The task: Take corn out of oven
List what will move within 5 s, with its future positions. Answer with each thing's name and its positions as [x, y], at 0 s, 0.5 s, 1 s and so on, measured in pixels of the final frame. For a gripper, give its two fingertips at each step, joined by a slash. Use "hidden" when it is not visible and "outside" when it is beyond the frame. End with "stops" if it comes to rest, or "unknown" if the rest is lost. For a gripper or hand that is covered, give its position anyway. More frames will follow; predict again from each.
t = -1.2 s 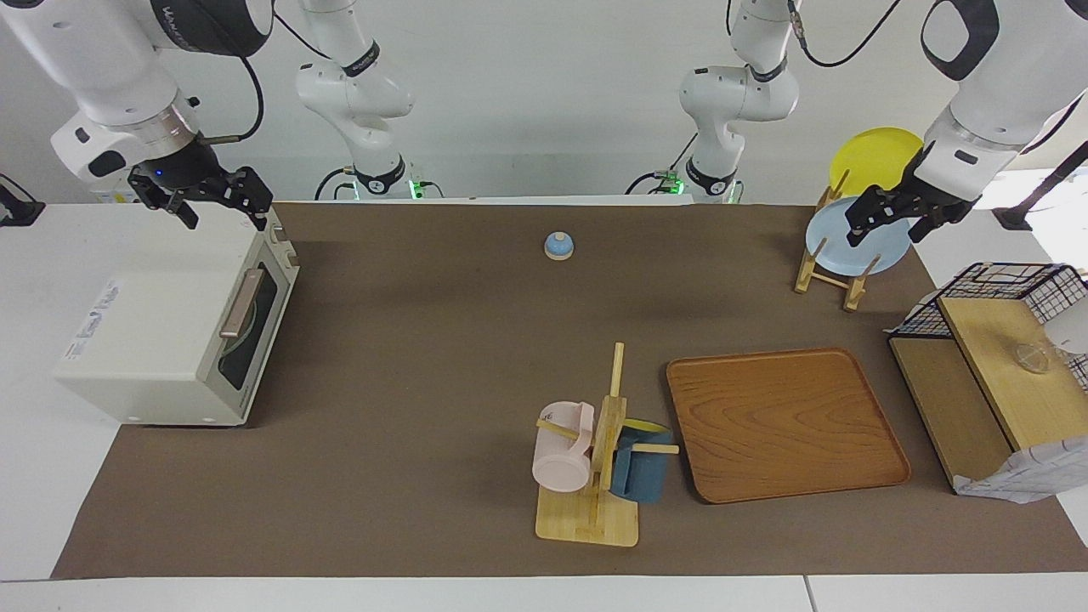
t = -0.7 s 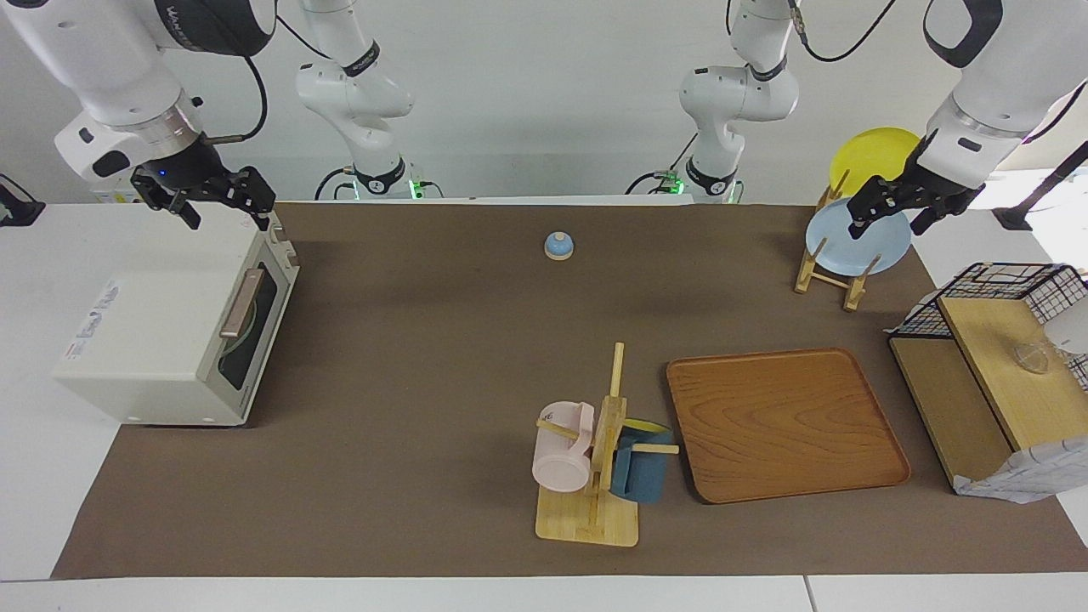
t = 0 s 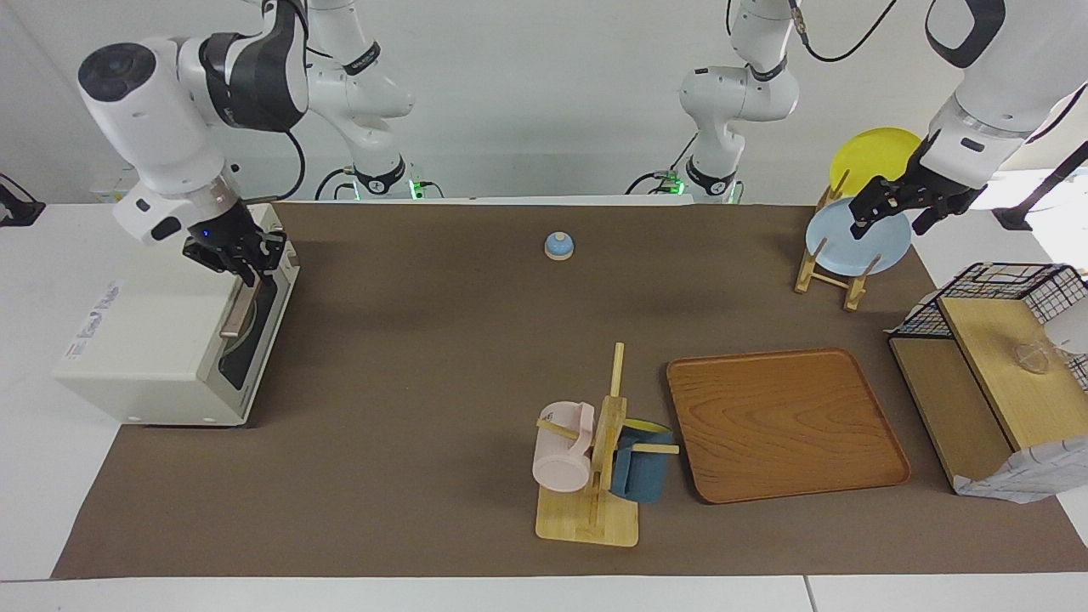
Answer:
oven door with glass window: [252, 323] [252, 323] [255, 324] [295, 342] [309, 350] stops
light green plate: hidden hidden hidden [240, 329] [253, 331] [257, 333] [257, 336] [273, 338] [394, 335] [533, 332] [564, 338]
yellow corn cob: hidden hidden hidden [251, 328] [267, 330] [267, 332] [268, 333] [279, 335] [378, 331] [522, 327] [559, 335]
robot's left gripper: [860, 234]/[917, 229] [860, 234]/[917, 229] [860, 234]/[917, 229] [860, 234]/[917, 229] [860, 234]/[917, 229] [860, 234]/[917, 229] [860, 234]/[917, 229] [860, 234]/[917, 229] [860, 234]/[917, 229] [859, 233]/[916, 228] [831, 248]/[886, 244]
robot's right gripper: [251, 283]/[268, 282] [248, 300]/[248, 300] [261, 306]/[262, 306] [346, 362]/[346, 362] [368, 365]/[375, 365] [295, 338]/[326, 343] [300, 337]/[325, 340] [311, 337]/[313, 337] [446, 319]/[448, 319] [600, 336]/[601, 337] [572, 345]/[596, 352]

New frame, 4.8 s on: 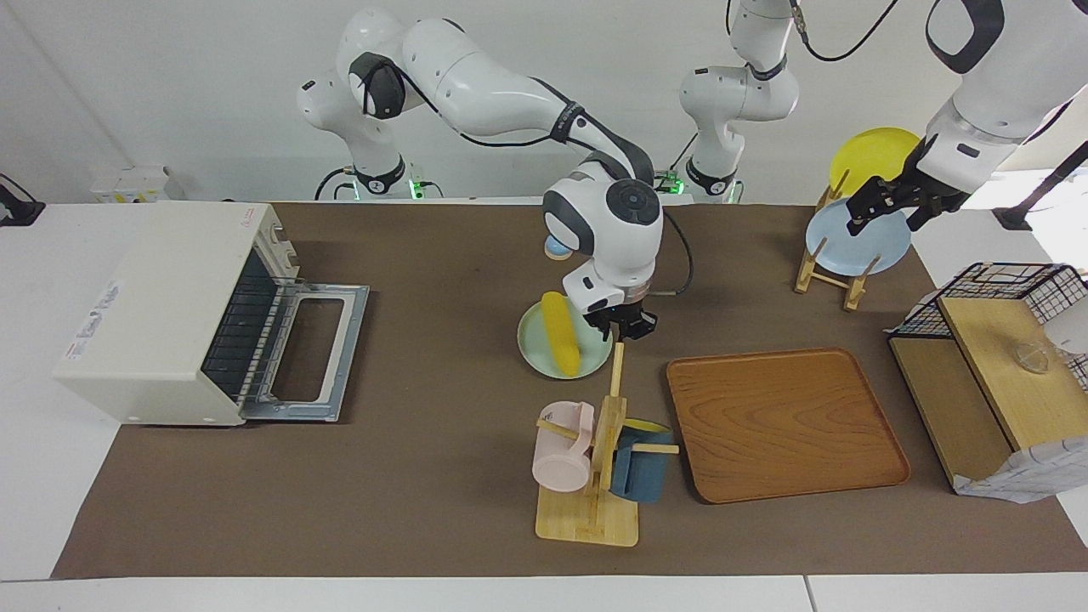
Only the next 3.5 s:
oven door with glass window: [309, 350] [309, 350] [309, 350] [306, 348] [299, 342] [279, 331] [252, 323] [252, 323]
yellow corn cob: [559, 333] [559, 338] [561, 339] [618, 357] [724, 387] [787, 406] stops
robot's left gripper: [855, 231]/[911, 226] [687, 289]/[734, 284] [550, 332]/[593, 326] [559, 355]/[583, 350] [701, 393]/[729, 390] [784, 424]/[825, 422] [849, 346]/[902, 338] [881, 252]/[937, 246]
robot's right gripper: [605, 340]/[618, 343] [450, 361]/[461, 363] [378, 371]/[378, 371] [362, 368]/[362, 368] [349, 361]/[350, 361] [281, 333]/[282, 333] [250, 286]/[281, 288] [201, 225]/[266, 231]

